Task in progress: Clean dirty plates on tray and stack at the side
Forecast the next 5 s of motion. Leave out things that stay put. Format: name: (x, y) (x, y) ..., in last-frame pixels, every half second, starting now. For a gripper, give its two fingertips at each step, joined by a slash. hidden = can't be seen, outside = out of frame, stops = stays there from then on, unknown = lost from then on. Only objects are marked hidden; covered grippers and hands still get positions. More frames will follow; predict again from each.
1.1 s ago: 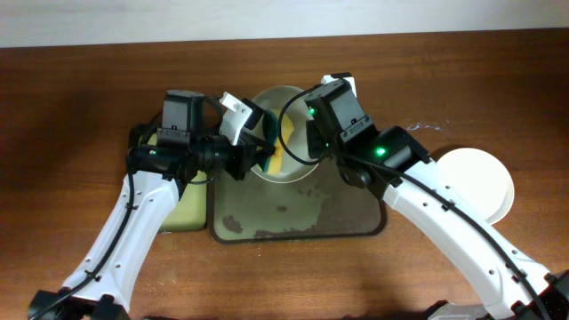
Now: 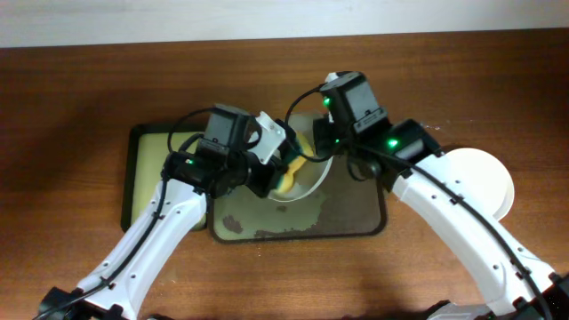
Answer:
white plate: (293, 158) (293, 187) (291, 186) (289, 186) (289, 185) (287, 181) (285, 176) (285, 156) (279, 137) (282, 118) (409, 137)
green and yellow sponge: (293, 162) (284, 158) (279, 161) (278, 170) (291, 196) (279, 186) (251, 150) (195, 172) (173, 185) (174, 190) (175, 190)
robot's left gripper: (285, 167)/(285, 167) (277, 163)/(277, 163) (272, 167)/(272, 167) (266, 170)/(266, 170) (284, 203)/(284, 203) (262, 190)/(262, 190) (252, 147)/(252, 147) (164, 174)/(164, 174) (167, 190)/(167, 190) (147, 198)/(186, 187) (147, 199)/(187, 187)
robot's right gripper: (327, 125)/(327, 125) (322, 167)/(338, 164) (323, 173)/(337, 172) (321, 176)/(321, 176) (321, 176)/(321, 176) (319, 177)/(319, 177) (318, 178)/(319, 178) (318, 175)/(318, 175) (282, 121)/(282, 121) (304, 107)/(304, 107) (467, 131)/(467, 131)

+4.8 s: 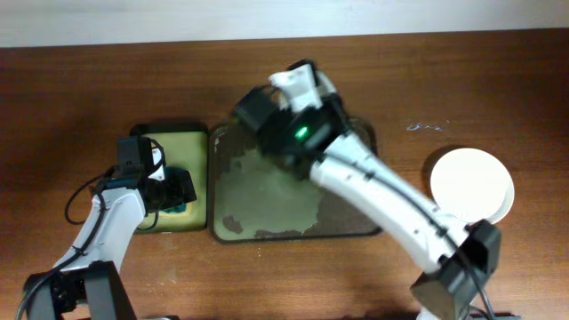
white plate: (322, 108) (490, 170) (471, 188) stops
robot's left gripper: (146, 198)/(186, 187) (147, 199)/(187, 187) (147, 199)/(187, 187) (147, 199)/(187, 187) (147, 199)/(187, 187) (147, 199)/(187, 187) (123, 174)/(171, 162) (127, 191)/(182, 193) (149, 201)/(196, 202) stops
robot's right gripper: (342, 101)/(342, 101) (513, 177)/(540, 205) (379, 156)/(417, 167) (371, 147)/(424, 133) (406, 186)/(461, 174) (386, 198)/(431, 188) stops

